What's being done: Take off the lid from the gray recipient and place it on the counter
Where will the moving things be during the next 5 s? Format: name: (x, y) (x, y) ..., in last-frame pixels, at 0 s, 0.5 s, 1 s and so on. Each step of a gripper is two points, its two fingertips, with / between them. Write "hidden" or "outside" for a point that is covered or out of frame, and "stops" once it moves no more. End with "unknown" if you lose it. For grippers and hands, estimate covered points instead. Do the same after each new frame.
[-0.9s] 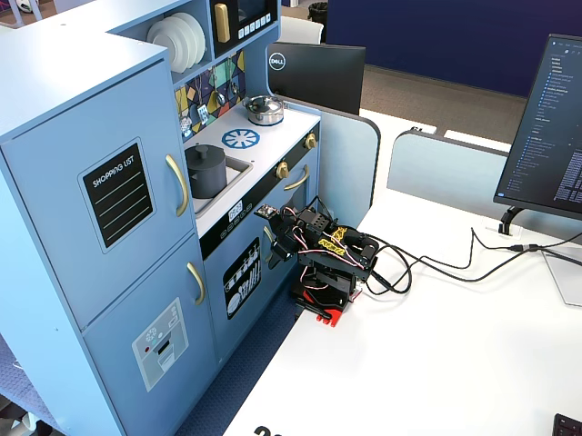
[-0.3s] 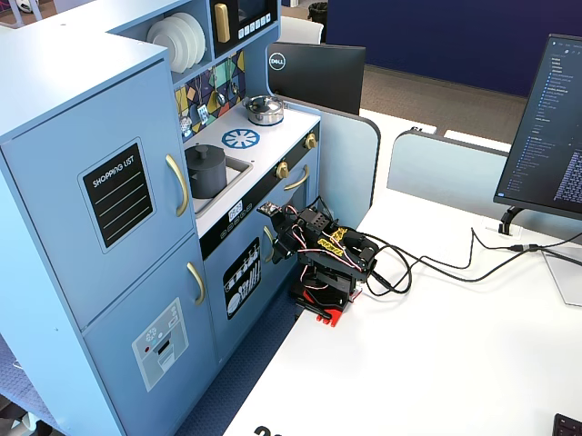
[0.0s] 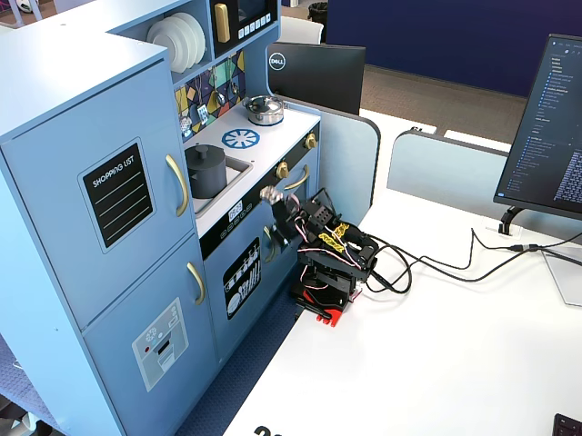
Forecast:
gray round lid: (205, 155) (205, 155) (205, 155) (205, 155) (205, 155) (204, 149) (236, 125) (257, 132) (258, 143) (255, 147) (254, 147)
black robot gripper: (266, 247)/(270, 243) (232, 190)/(242, 182) (212, 164)/(224, 154) (200, 161)/(213, 150) (192, 157)/(199, 148) (192, 149)/(198, 142) (230, 122)/(235, 117) (252, 128)/(258, 124) (252, 140)/(259, 136) (248, 144)/(257, 137) (238, 138)/(260, 131)

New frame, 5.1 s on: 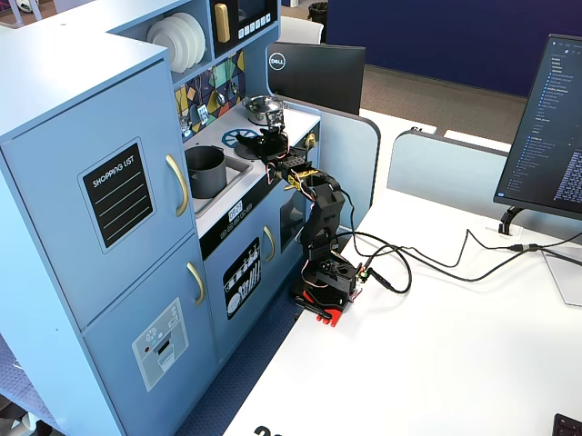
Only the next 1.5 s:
black robot gripper: (236, 136)/(261, 129) (254, 214)/(266, 209) (268, 264)/(271, 260) (271, 269)/(274, 265)

